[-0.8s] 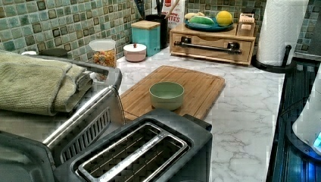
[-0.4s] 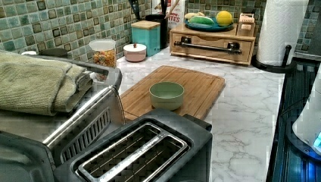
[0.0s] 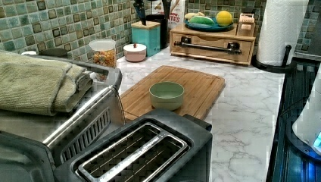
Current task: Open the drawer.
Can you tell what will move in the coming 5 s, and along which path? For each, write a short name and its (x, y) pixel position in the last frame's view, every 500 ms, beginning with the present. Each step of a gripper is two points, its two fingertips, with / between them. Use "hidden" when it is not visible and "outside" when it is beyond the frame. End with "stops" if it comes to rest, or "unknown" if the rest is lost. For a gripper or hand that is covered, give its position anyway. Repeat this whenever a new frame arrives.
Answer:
black robot gripper: (144, 25)/(167, 16) (161, 26)/(175, 16) (178, 26)/(185, 17) (185, 34)/(192, 24) (185, 38)/(192, 29) (188, 45)/(194, 35) (193, 51)/(198, 41) (194, 53)/(200, 43) (193, 59)/(199, 48) (193, 63)/(200, 52) (191, 64)/(198, 54)

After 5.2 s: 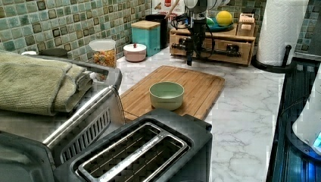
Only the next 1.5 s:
wooden drawer with black handle: (211, 47) (207, 51) (204, 54) (202, 57)
black robot gripper: (189, 65)/(197, 54) (185, 71)/(193, 59) (181, 76)/(189, 64) (177, 81)/(186, 68)

